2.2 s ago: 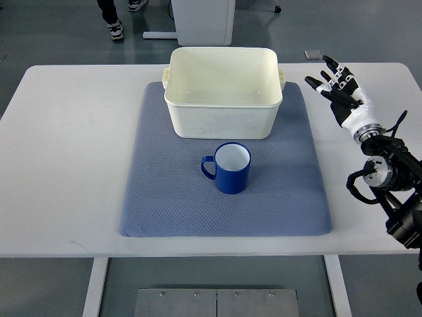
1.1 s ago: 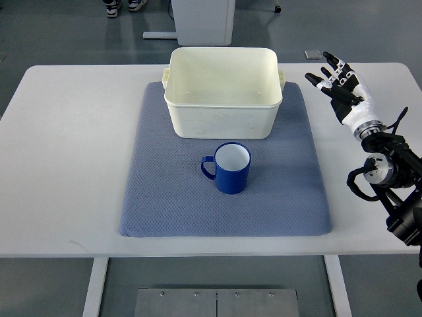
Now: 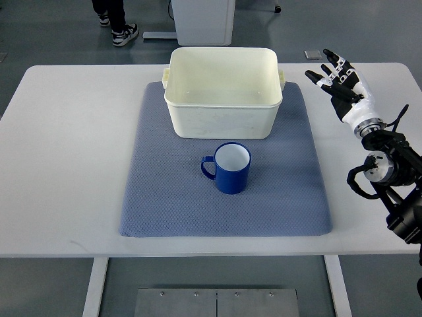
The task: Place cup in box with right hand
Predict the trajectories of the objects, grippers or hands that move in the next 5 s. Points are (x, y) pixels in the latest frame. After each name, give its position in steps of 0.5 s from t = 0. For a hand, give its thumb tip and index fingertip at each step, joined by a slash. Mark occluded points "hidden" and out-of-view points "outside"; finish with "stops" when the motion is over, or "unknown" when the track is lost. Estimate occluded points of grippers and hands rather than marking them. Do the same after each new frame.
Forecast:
black and white robot hand: (322, 87)/(306, 73) (317, 78)/(299, 63) (306, 61)/(283, 44) (242, 88)/(234, 42) (206, 120)/(202, 64) (197, 146)/(189, 93) (202, 158)/(193, 107) (210, 164)/(202, 116) (213, 171)/(206, 124) (218, 176)/(212, 130) (217, 181)/(213, 136)

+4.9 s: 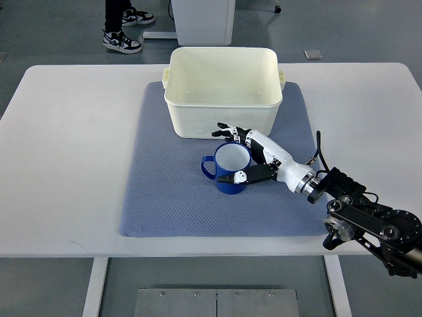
blue mug: (230, 168) (229, 168) (229, 166) (232, 162) (246, 147) (255, 117) (247, 70) (235, 45) (220, 52) (226, 76) (225, 108)
black and white robot hand: (217, 179)/(212, 134) (218, 188)/(214, 145) (218, 183)/(216, 146) (219, 176)/(219, 144) (233, 164)/(229, 126) (241, 136)/(237, 93) (230, 86)/(236, 46) (218, 59)/(228, 22) (202, 64)/(212, 31) (205, 74)/(214, 38) (204, 80)/(212, 37)

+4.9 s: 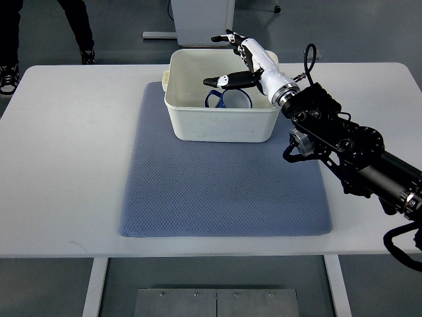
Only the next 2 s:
blue mug: (233, 108) (196, 107) (193, 116) stops
black and white robot hand: (204, 82)/(212, 39) (206, 75)/(213, 30) (255, 65)/(263, 20) (297, 71)/(287, 47) (321, 75)/(301, 62)

